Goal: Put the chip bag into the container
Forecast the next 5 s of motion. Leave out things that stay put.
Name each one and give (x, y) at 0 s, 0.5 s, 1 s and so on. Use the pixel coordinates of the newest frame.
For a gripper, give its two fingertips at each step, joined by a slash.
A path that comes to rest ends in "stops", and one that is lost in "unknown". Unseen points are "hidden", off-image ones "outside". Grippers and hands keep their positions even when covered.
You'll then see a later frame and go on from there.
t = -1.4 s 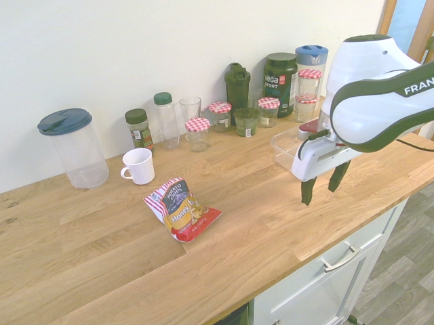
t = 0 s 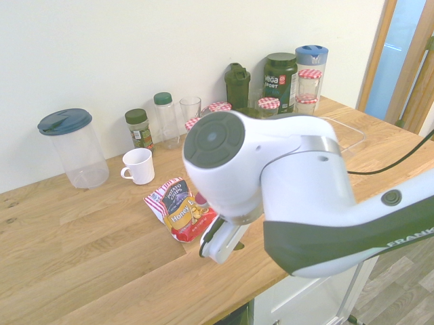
potato chip bag: (181, 210) hidden hidden hidden hidden hidden (181, 204) hidden hidden (292, 99) (308, 111)
robot gripper: (218, 261)/(243, 246) (193, 271)/(218, 255) (176, 267)/(202, 250) (171, 259)/(196, 242) (173, 248)/(192, 235) (175, 238)/(188, 229) (174, 227)/(183, 221) (167, 215)/(176, 208) (222, 165)/(230, 159) (281, 113)/(288, 108) (309, 114)/(315, 109)

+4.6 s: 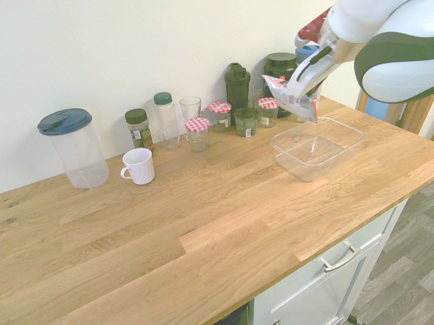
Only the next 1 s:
potato chip bag: (292, 99) (312, 114) (314, 123)
robot gripper: (293, 102)/(299, 97) (313, 116)/(319, 112) (315, 129)/(322, 124)

